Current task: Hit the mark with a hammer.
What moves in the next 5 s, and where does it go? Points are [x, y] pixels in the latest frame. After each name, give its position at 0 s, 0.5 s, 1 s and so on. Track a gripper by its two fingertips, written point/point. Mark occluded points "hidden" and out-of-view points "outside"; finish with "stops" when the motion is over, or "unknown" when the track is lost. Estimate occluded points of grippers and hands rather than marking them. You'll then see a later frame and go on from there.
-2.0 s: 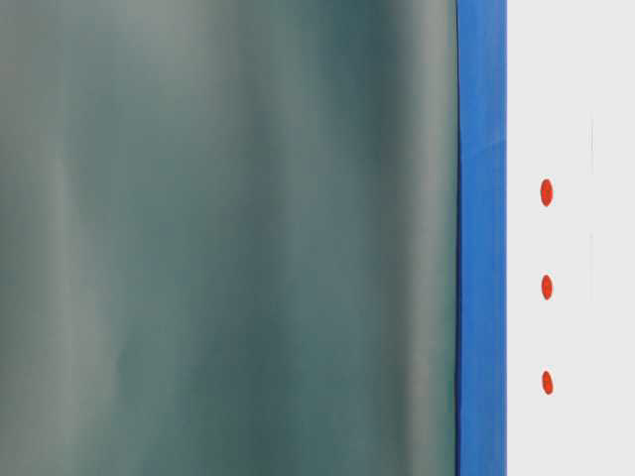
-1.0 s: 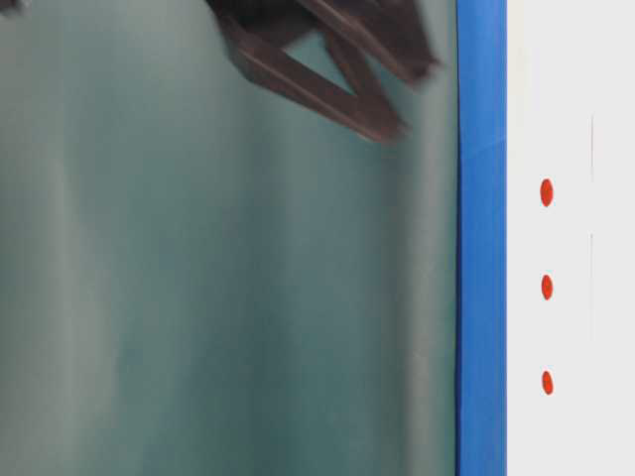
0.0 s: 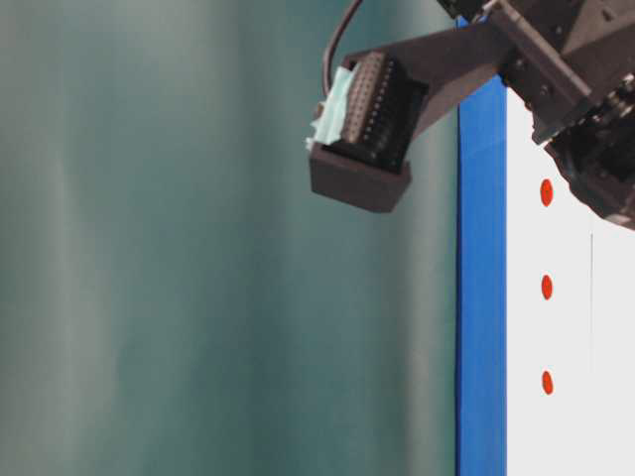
wooden mallet: hidden hidden [520, 342] [424, 371] [370, 343] [329, 343] [273, 358] [237, 367] stops
right gripper: [633, 297]/[633, 302] [633, 294]/[633, 299] [544, 280]/[530, 287] [445, 286]/[429, 292] [390, 301]/[376, 303] [350, 312]/[330, 315] [295, 334]/[261, 340] [261, 348]/[217, 355] stops

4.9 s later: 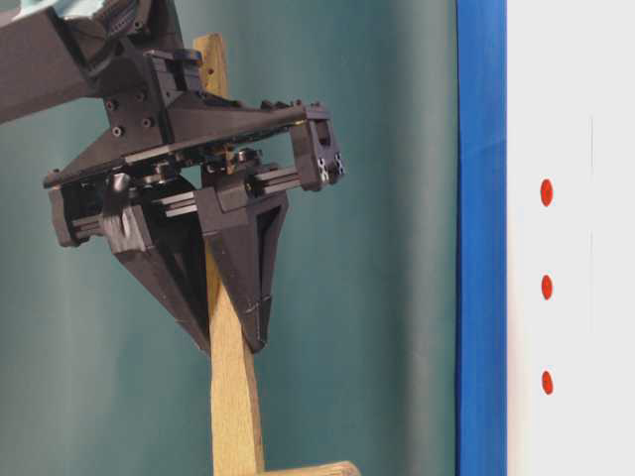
wooden mallet: [235, 367] [238, 366] [240, 366] [250, 371] [267, 378] [286, 364] [290, 362] [286, 363] [294, 358] [298, 339] [306, 308]
right gripper: [259, 349]/[214, 355] [262, 347]/[218, 354] [264, 347]/[220, 356] [266, 345]/[200, 357] [275, 334]/[189, 347] [323, 305]/[260, 313] [335, 299]/[277, 302] [330, 298]/[306, 305] [330, 296]/[315, 302] [335, 274]/[320, 281] [343, 232]/[328, 241]
left gripper: outside outside [195, 441]/[215, 425] [205, 445]/[224, 429] [220, 450]/[238, 434] [245, 448]/[264, 444] [249, 447]/[268, 446] [241, 444]/[260, 444] [237, 440]/[252, 442] outside outside

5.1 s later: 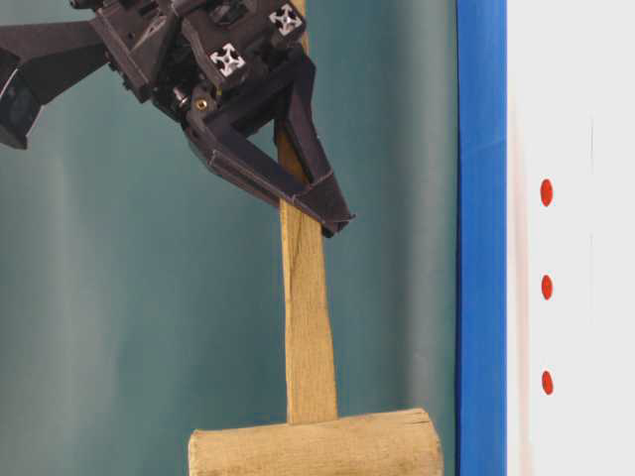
wooden mallet: [308, 302] [296, 293] [302, 278] [309, 264] [327, 249] [395, 226] [430, 200] [316, 157] [428, 133] [397, 154] [306, 196]
right gripper: [344, 224]/[329, 233] [332, 220]/[319, 226] [339, 195]/[326, 201] [346, 170]/[333, 176] [364, 144]/[351, 150] [431, 113]/[418, 119] [467, 77]/[454, 84] [364, 21]/[350, 29] [492, 2]/[478, 4] [451, 17]/[437, 22] [350, 68]/[336, 74]

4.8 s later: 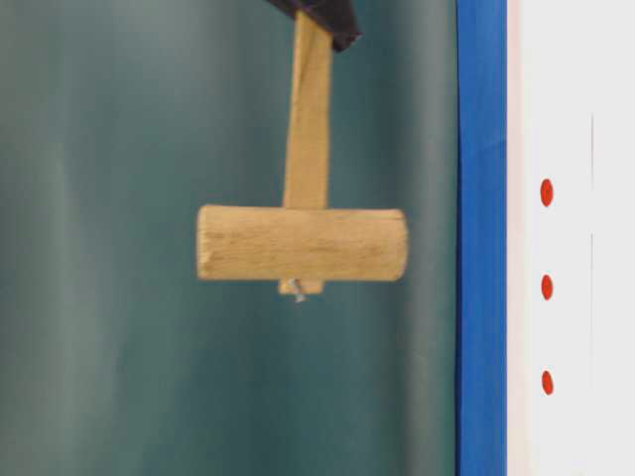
wooden mallet: [307, 174] [305, 228] [312, 277] [319, 317] [319, 317] [321, 317] [322, 317] [326, 319] [330, 321] [318, 330] [304, 328]
right gripper: [353, 41]/[339, 48] [345, 106]/[332, 113] [352, 191]/[338, 196] [358, 259]/[343, 264] [359, 259]/[344, 264] [360, 258]/[345, 263] [362, 257]/[346, 263] [354, 260]/[330, 264] [347, 264]/[313, 265] [346, 264]/[303, 266] [367, 260]/[303, 260]
left gripper: outside outside outside outside outside outside [315, 417]/[296, 402] [302, 409]/[296, 402] [289, 399]/[297, 403] [264, 395]/[318, 413] [245, 402]/[317, 420]

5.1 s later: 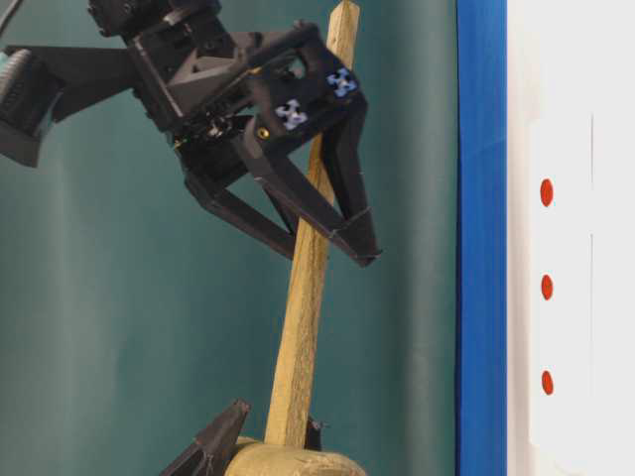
wooden mallet: [302, 327] [311, 322] [319, 322] [343, 322] [352, 294] [355, 288] [359, 292] [394, 306] [464, 330] [543, 352] hidden
right gripper: [372, 260]/[303, 258] [376, 257]/[353, 266] [378, 256]/[355, 265] [384, 234]/[363, 244] [386, 171]/[365, 183] [392, 156]/[372, 168] [397, 153]/[379, 165] [434, 145]/[415, 159] [523, 139]/[494, 160] [619, 160]/[594, 183] [633, 188]/[633, 210]
left gripper: [242, 404]/[315, 421] [252, 404]/[324, 425] [247, 413]/[323, 445] [256, 453]/[333, 470] outside outside outside outside outside outside outside

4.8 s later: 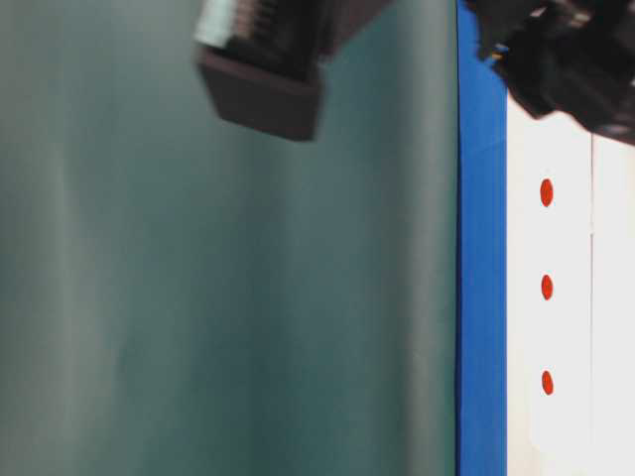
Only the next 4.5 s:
right gripper: [633, 183]/[633, 203] [633, 194]/[633, 223] [633, 197]/[621, 232] [581, 169]/[518, 199] [333, 117]/[311, 139] outside outside outside outside outside

